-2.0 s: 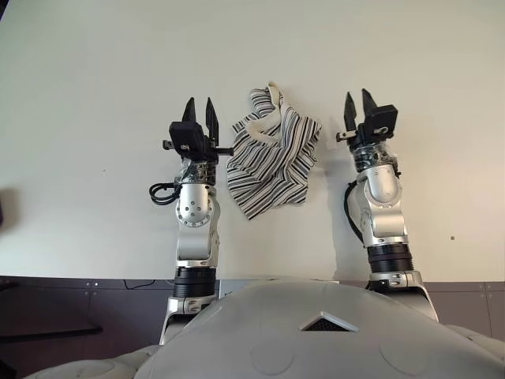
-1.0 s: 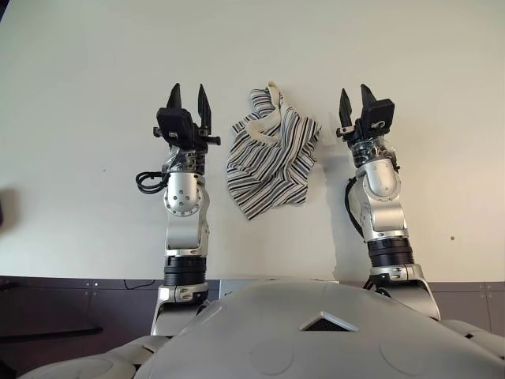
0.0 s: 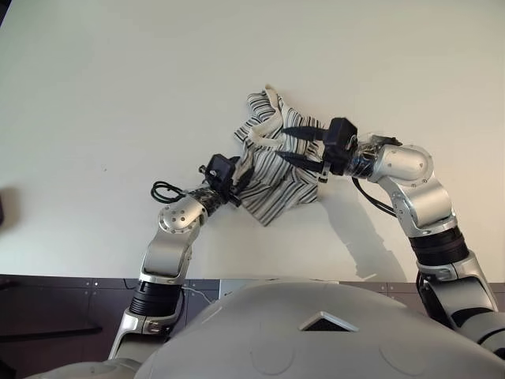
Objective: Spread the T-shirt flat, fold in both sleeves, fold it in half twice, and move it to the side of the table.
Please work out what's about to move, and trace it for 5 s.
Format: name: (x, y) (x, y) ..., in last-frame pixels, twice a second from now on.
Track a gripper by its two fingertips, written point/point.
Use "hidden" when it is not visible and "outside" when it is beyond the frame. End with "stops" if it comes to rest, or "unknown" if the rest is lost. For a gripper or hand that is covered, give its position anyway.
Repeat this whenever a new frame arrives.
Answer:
striped T-shirt: (279, 158) (305, 158) (305, 158) (305, 158) (304, 153) (301, 148) (301, 157) (316, 162) (325, 163) (324, 163) (320, 163)
left gripper: (240, 156)/(254, 167) (299, 187)/(312, 204) (254, 165)/(268, 178) (258, 173)/(272, 185) (259, 174)/(273, 186) (256, 173)/(270, 184) (253, 175)/(266, 185) (242, 161)/(256, 172) (234, 144)/(245, 158) (232, 133)/(238, 152) (238, 129)/(241, 148)
right gripper: (275, 152)/(282, 130) (327, 164)/(326, 144) (338, 205)/(339, 181) (320, 216)/(323, 198) (320, 201)/(324, 183) (317, 191)/(317, 186) (352, 188)/(352, 183) (389, 175)/(389, 170) (397, 175)/(397, 170) (387, 186)/(387, 181) (380, 187)/(380, 183)

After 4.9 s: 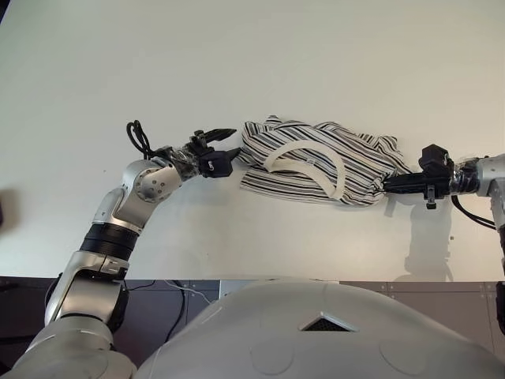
striped T-shirt: (320, 163) (317, 162) (316, 161) (282, 142) (264, 132) (255, 129) (250, 121) (259, 89) (282, 109) (298, 129) (294, 125)
left gripper: (237, 130)/(241, 148) (245, 126)/(245, 146) (252, 126)/(250, 130) (225, 134)/(226, 137) (208, 131)/(211, 134) (199, 123)/(201, 125) (188, 100)/(191, 102) (171, 17)/(175, 21) (205, 50)/(208, 53) (230, 88)/(234, 93) (217, 80)/(221, 87)
right gripper: (381, 187)/(381, 182) (376, 189)/(376, 184) (372, 190)/(372, 186) (330, 170)/(331, 165) (309, 157)/(310, 152) (302, 148)/(303, 143) (302, 126)/(303, 121) (329, 48)/(330, 43) (346, 109)/(345, 102) (356, 167)/(355, 158) (362, 145)/(361, 135)

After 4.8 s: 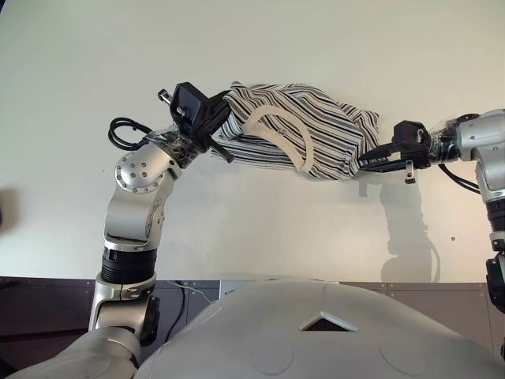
striped T-shirt: (298, 130) (289, 119) (280, 101) (276, 57) (281, 16) (306, 28) (314, 101) (313, 181) (314, 181) (314, 181) (294, 159)
left gripper: (228, 90)/(232, 97) (200, 65)/(204, 71) (177, 46)/(181, 50) outside outside outside (206, 90)/(207, 93) (252, 202)/(252, 211) (246, 145)/(252, 159) (243, 153)/(246, 164) (222, 118)/(224, 129)
right gripper: (359, 169)/(357, 159) (367, 108)/(367, 100) (374, 60)/(375, 54) outside outside outside (438, 105)/(438, 99) (396, 188)/(395, 181) (385, 142)/(385, 128) (352, 144)/(352, 131) (327, 108)/(330, 94)

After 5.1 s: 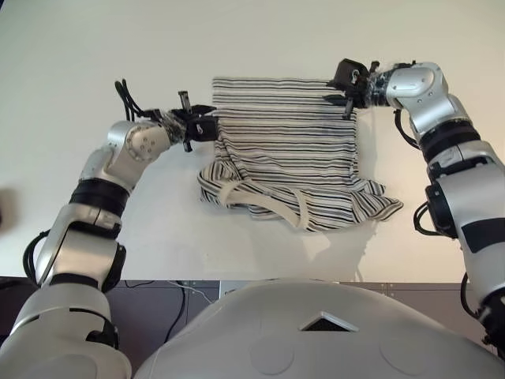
striped T-shirt: (290, 154) (283, 148) (277, 143) (279, 136) (281, 129) (283, 127) (288, 143) (292, 156) (292, 156) (282, 156) (275, 163)
left gripper: (217, 108)/(219, 119) (221, 135)/(223, 146) (225, 161)/(226, 173) (230, 152)/(233, 165) (236, 143)/(239, 157) (241, 145)/(245, 159) (246, 191)/(248, 204) (249, 222)/(250, 235) (245, 163)/(252, 178) (225, 186)/(226, 197) (219, 194)/(220, 205)
right gripper: (323, 98)/(326, 84) (324, 116)/(327, 103) (326, 133)/(328, 121) (328, 140)/(330, 127) (329, 147)/(331, 133) (333, 160)/(334, 146) (344, 199)/(345, 186) (353, 220)/(353, 208) (352, 157)/(353, 143) (350, 190)/(351, 178) (350, 192)/(349, 178)

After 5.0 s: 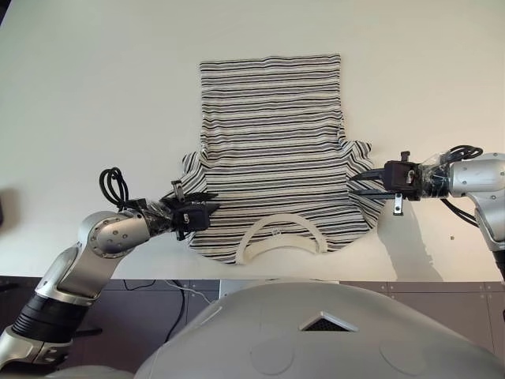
striped T-shirt: (275, 163) (275, 163) (280, 160) (284, 158) (284, 159) (284, 159) (283, 159) (282, 159) stops
left gripper: (219, 194)/(220, 205) (223, 122)/(230, 136) (190, 118)/(200, 128) (160, 123)/(172, 128) (146, 165)/(158, 164) (163, 196)/(177, 193) (164, 200)/(176, 196) (158, 196)/(168, 189) (170, 193)/(174, 192) (181, 169)/(185, 168) (217, 174)/(220, 174)
right gripper: (350, 192)/(349, 178) (316, 137)/(318, 123) (326, 115)/(329, 102) (352, 97)/(359, 87) (437, 86)/(453, 83) (476, 45)/(492, 42) (484, 38)/(500, 35) (411, 102)/(424, 100) (426, 91)/(440, 89) (416, 98)/(429, 96) (400, 106)/(413, 104)

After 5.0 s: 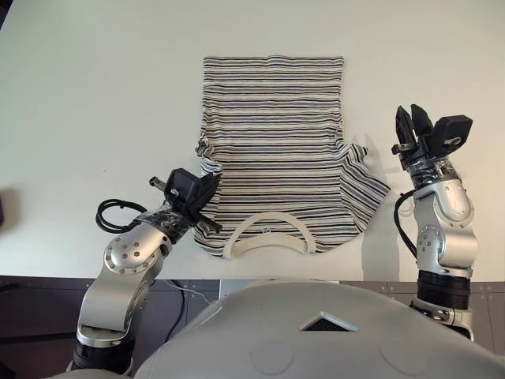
striped T-shirt: (279, 159) (279, 159) (279, 159) (280, 160) (279, 161) (274, 162) (268, 162) (261, 163) (261, 163) (273, 159) (272, 157)
left gripper: (217, 174)/(220, 174) (203, 175)/(208, 180) (198, 185)/(205, 194) (222, 224)/(226, 234) (216, 193)/(221, 205) (212, 173)/(218, 185) (212, 160)/(218, 170) (211, 148)/(218, 156) (233, 162)/(239, 171) (228, 157)/(234, 167) (226, 156)/(232, 165)
right gripper: (400, 106)/(413, 104) (400, 105)/(413, 104) (402, 105)/(414, 103) (402, 104)/(416, 103) (378, 124)/(390, 118) (371, 148)/(383, 142) (371, 171)/(382, 168) (371, 193)/(382, 193) (361, 191)/(371, 191) (377, 180)/(381, 178) (351, 180)/(353, 176)

